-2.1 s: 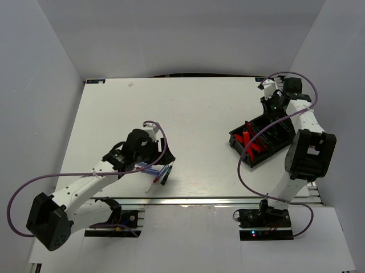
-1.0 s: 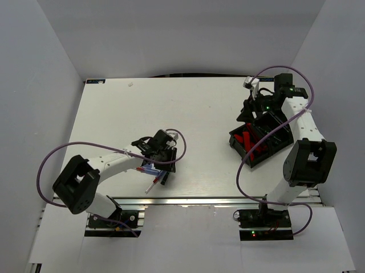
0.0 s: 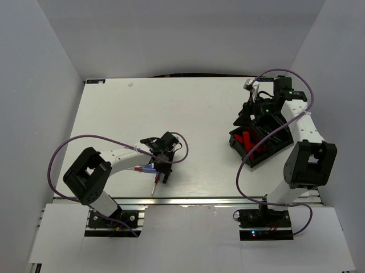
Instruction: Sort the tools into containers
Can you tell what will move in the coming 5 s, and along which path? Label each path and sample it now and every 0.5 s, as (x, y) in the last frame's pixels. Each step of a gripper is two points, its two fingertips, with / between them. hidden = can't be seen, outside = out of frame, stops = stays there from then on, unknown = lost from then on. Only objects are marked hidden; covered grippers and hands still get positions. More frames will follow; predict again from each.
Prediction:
black and green precision screwdriver: (168, 172) (191, 143) (199, 132) (201, 131) (212, 121) (260, 106) (270, 120) (267, 124) hidden (266, 124) (266, 124)
robot's left gripper: (167, 173)/(169, 173) (193, 142)/(195, 142) (200, 133)/(202, 133) (200, 130)/(202, 130) (191, 126)/(201, 127) (163, 132)/(175, 131) (151, 141)/(163, 138) (148, 147)/(160, 143) (139, 144)/(151, 138) (125, 143)/(136, 135) (120, 147)/(130, 138)
robot's right gripper: (233, 124)/(238, 114) (209, 127)/(213, 124) (197, 117)/(198, 117) (193, 116)/(193, 116) (198, 111)/(198, 111) (253, 94)/(253, 94) (263, 110)/(263, 110) (257, 116)/(265, 109) (208, 158)/(196, 143) (167, 181)/(152, 176) (164, 184)/(152, 180)

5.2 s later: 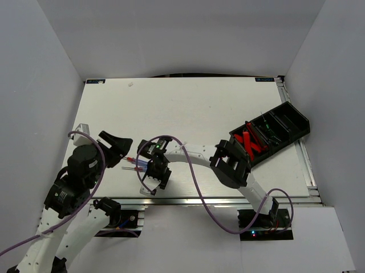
blue and red screwdriver: hidden hidden hidden (205, 140) (251, 106) (279, 110) (287, 117) (293, 119) hidden hidden hidden
robot's left gripper: (120, 147)/(131, 138) (122, 150)/(132, 141) (127, 157)/(137, 148) (136, 156)/(147, 147) (143, 153)/(155, 146) (146, 152)/(157, 145) (146, 151)/(157, 144) (142, 154)/(144, 151) (134, 175)/(140, 165) (133, 174)/(139, 166) (136, 172)/(138, 169)
robot's right gripper: (162, 182)/(152, 178) (159, 180)/(156, 179) (173, 185)/(170, 184) (196, 141)/(195, 138) (267, 97)/(270, 95) (291, 106)/(294, 104) (286, 110)/(294, 106) (267, 109)/(275, 101) (227, 117)/(231, 107) (227, 120)/(230, 111) (226, 124)/(230, 115)

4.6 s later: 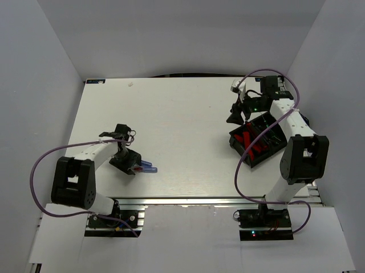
blue and red screwdriver: (141, 169) (141, 173) (143, 165) (153, 140) (160, 123) (160, 120) (160, 120) (167, 118) (201, 110) (288, 108) (300, 118)
robot's left gripper: (134, 174)/(139, 166) (136, 171)/(137, 169) (139, 163)/(140, 162) (157, 127)/(158, 126) (159, 116)/(160, 115) (160, 115)/(160, 114) (159, 114)/(160, 113) (157, 117)/(162, 112) (152, 121)/(159, 116) (149, 136)/(155, 129) (149, 137)/(155, 130)
robot's right gripper: (226, 121)/(230, 111) (226, 125)/(229, 116) (213, 129)/(210, 115) (176, 142)/(176, 137) (162, 127)/(164, 126) (157, 129)/(161, 127) (157, 128)/(159, 127) (162, 127)/(163, 127) (197, 117)/(198, 115) (289, 110)/(292, 108) (298, 117)/(301, 116)

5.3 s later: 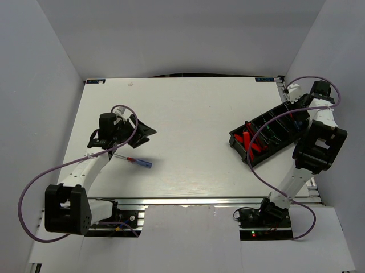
blue and red screwdriver: (297, 119) (290, 123) hidden hidden hidden (287, 125) (287, 125) (287, 125) (287, 125) (287, 125) hidden
blue and red screwdriver: (135, 161) (135, 161) (135, 161) (135, 161) (135, 161) (145, 138) (156, 123) (160, 117) (161, 117) (175, 110) (230, 93)
robot's left gripper: (149, 138)/(155, 131) (142, 146)/(148, 138) (129, 161)/(135, 151) (130, 168)/(137, 159) (134, 164)/(136, 160) (147, 139)/(149, 136) (157, 122)/(159, 119) (162, 117)/(163, 115) (161, 118)/(165, 114) (161, 118)/(165, 113) (156, 118)/(162, 114)
robot's right gripper: (294, 119)/(298, 116) (285, 120)/(298, 111) (231, 112)/(239, 98) (205, 121)/(210, 106) (199, 127)/(202, 112) (180, 133)/(185, 127) (164, 129)/(169, 126) (161, 127)/(162, 127) (162, 128)/(163, 127) (174, 121)/(175, 121) (236, 101)/(238, 99)

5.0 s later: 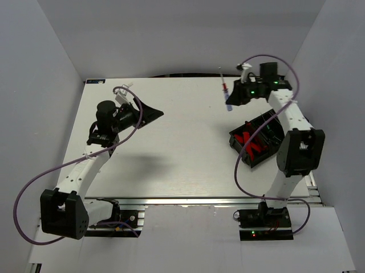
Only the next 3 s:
blue and red screwdriver: (226, 92) (276, 110) (296, 120) (294, 122) (290, 122) hidden hidden
robot's left gripper: (157, 116)/(163, 112) (157, 123)/(163, 118) (158, 126)/(164, 121) (157, 125)/(163, 120) (153, 120)/(160, 117) (139, 116)/(150, 116) (134, 119)/(147, 119)
robot's right gripper: (225, 103)/(228, 101) (288, 114)/(292, 112) (297, 120)/(301, 117) (287, 122)/(302, 113) (250, 100)/(264, 89) (219, 102)/(231, 90) (222, 105)/(236, 93)

